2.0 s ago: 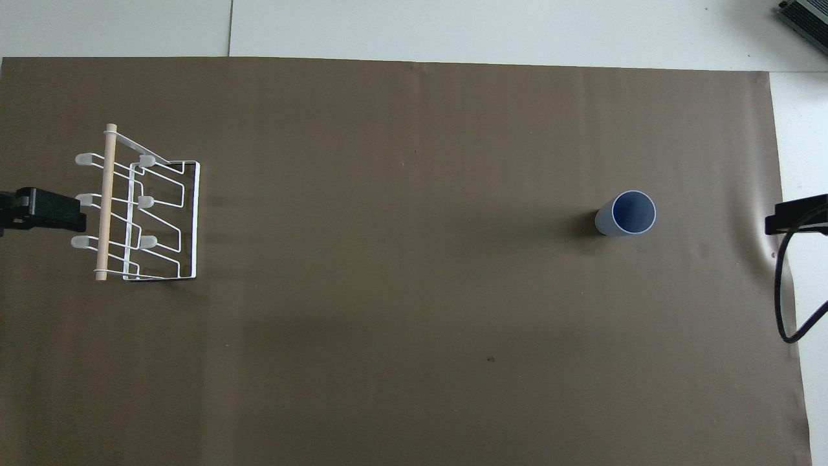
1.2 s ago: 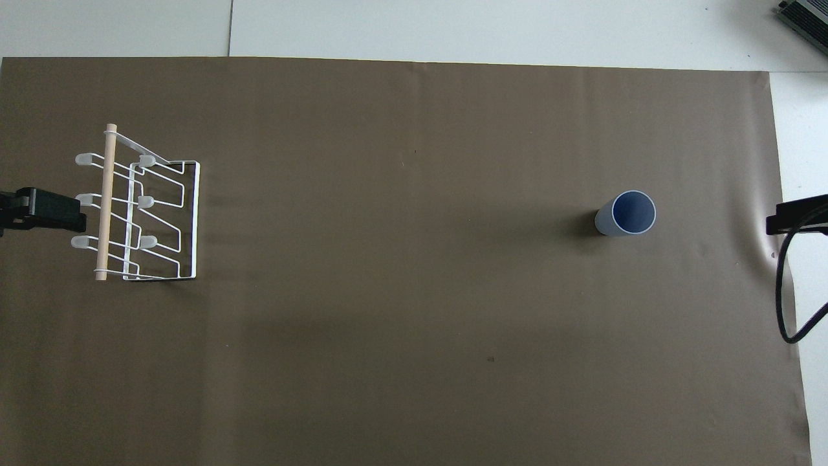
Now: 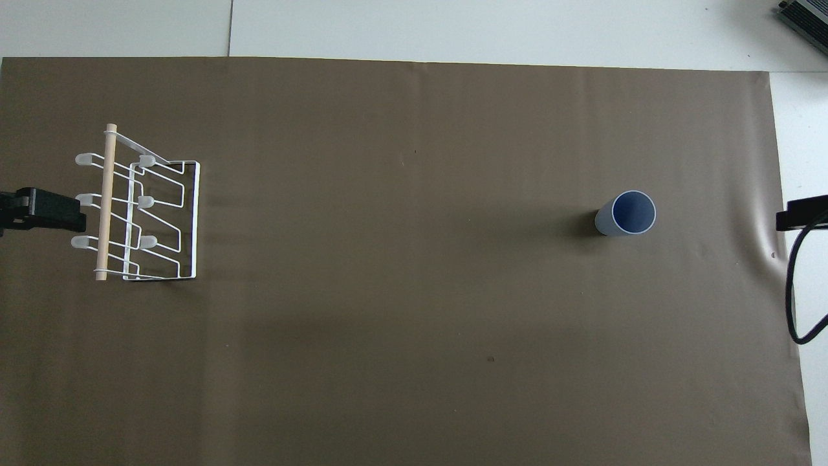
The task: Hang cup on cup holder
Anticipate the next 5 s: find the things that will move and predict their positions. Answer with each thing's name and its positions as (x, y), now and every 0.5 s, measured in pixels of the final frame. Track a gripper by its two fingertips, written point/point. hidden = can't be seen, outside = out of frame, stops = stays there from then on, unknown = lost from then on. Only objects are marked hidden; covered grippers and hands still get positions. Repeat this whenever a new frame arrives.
blue cup: (626, 214) (626, 214) (626, 214) (626, 214) (626, 214) (626, 213) (625, 212) (622, 200) (589, 185) (536, 168) (487, 161)
robot's left gripper: (77, 221)/outside (77, 221)/outside (77, 221)/outside (77, 221)/outside (77, 221)/outside (77, 221)/outside (77, 221)/outside (77, 221)/outside (77, 221)/outside (77, 222)/outside (97, 236)/(20, 239)
robot's right gripper: outside/(783, 222) outside/(762, 224) (773, 210)/(709, 208) (712, 192)/(659, 189) (679, 206)/(631, 208) (674, 208)/(627, 210) (652, 209)/(638, 209) (647, 195)/(645, 195) (612, 175)/(610, 175) (565, 165)/(563, 165) (520, 161)/(519, 160)

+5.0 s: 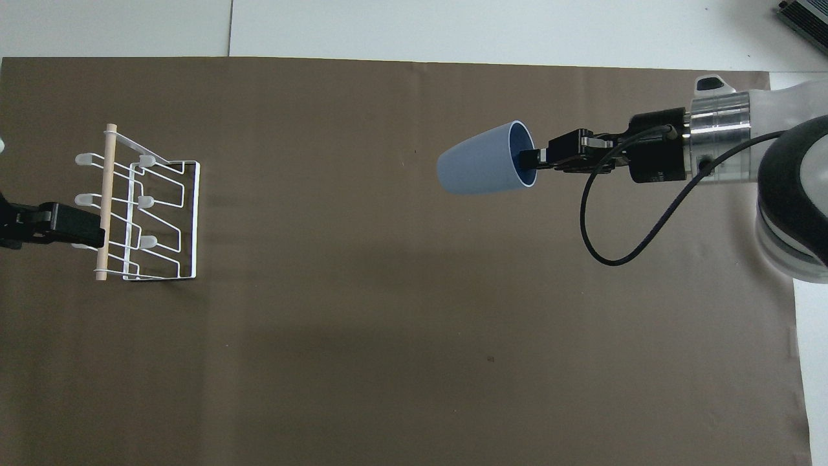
blue cup: (489, 160) (447, 170) (426, 159) (401, 170) (385, 184) (386, 188) (387, 189) (387, 189) (387, 189) (389, 187) (391, 179)
robot's left gripper: (95, 236)/(18, 238) (143, 237)/(76, 253) (219, 187)/(167, 241) (274, 148)/(244, 228) (297, 114)/(300, 205) (331, 139)/(342, 223) (335, 141)/(352, 219) (344, 143)/(362, 221) (360, 150)/(377, 227) (363, 154)/(378, 217) (361, 151)/(377, 213)
robot's right gripper: (521, 161)/(520, 160) (478, 175)/(478, 174) (460, 173)/(460, 172) (432, 189)/(432, 187) (416, 200)/(416, 199) (417, 204)/(417, 203) (418, 204)/(418, 202) stops

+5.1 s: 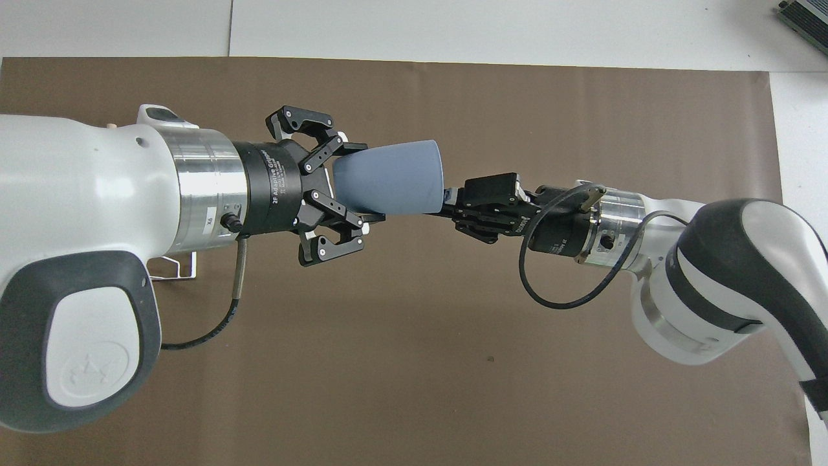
blue cup: (391, 179) (385, 176) (364, 173) (309, 164) (226, 153) (169, 143) (155, 129) (131, 118) (144, 137) (152, 156) (162, 170)
robot's left gripper: (359, 149)/(375, 210) (355, 147)/(372, 208) (334, 144)/(349, 203) (280, 132)/(291, 189) (196, 119)/(199, 173) (146, 106)/(133, 156) (138, 93)/(113, 133) (115, 80)/(84, 116) (133, 103)/(100, 135) (140, 122)/(107, 153) (153, 136)/(121, 166)
robot's right gripper: (421, 202)/(422, 196) (434, 210)/(435, 187) (508, 202)/(504, 174) (565, 192)/(535, 181) (622, 198)/(571, 201) (671, 188)/(610, 191) (749, 188)/(680, 187) outside/(767, 209) outside/(763, 223) (824, 233)/(747, 225) outside/(757, 226)

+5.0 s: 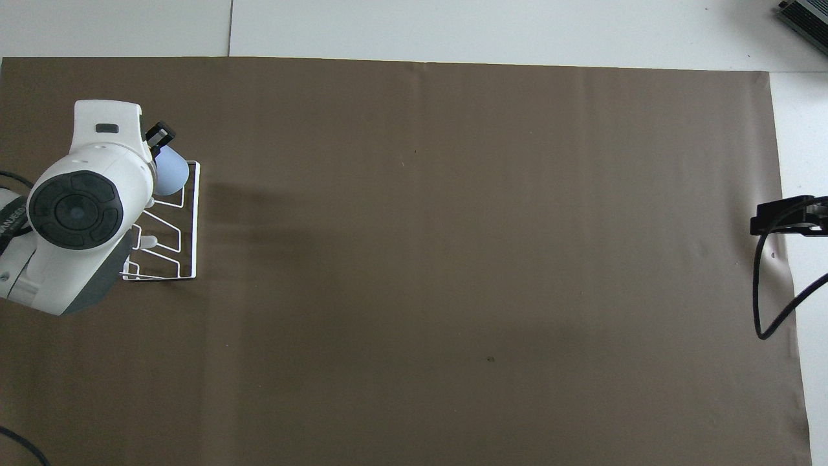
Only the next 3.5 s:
robot's left gripper: (154, 136)/(121, 166) (154, 132)/(114, 168) (140, 119)/(95, 154) (134, 125)/(77, 155) (115, 156)/(43, 172) (105, 191)/(30, 198) (96, 199)/(14, 201) (87, 203)/(5, 204)
robot's right gripper: outside/(757, 226) outside/(753, 226) (825, 234)/(751, 223) (812, 239)/(740, 229) (811, 238)/(737, 229) stops

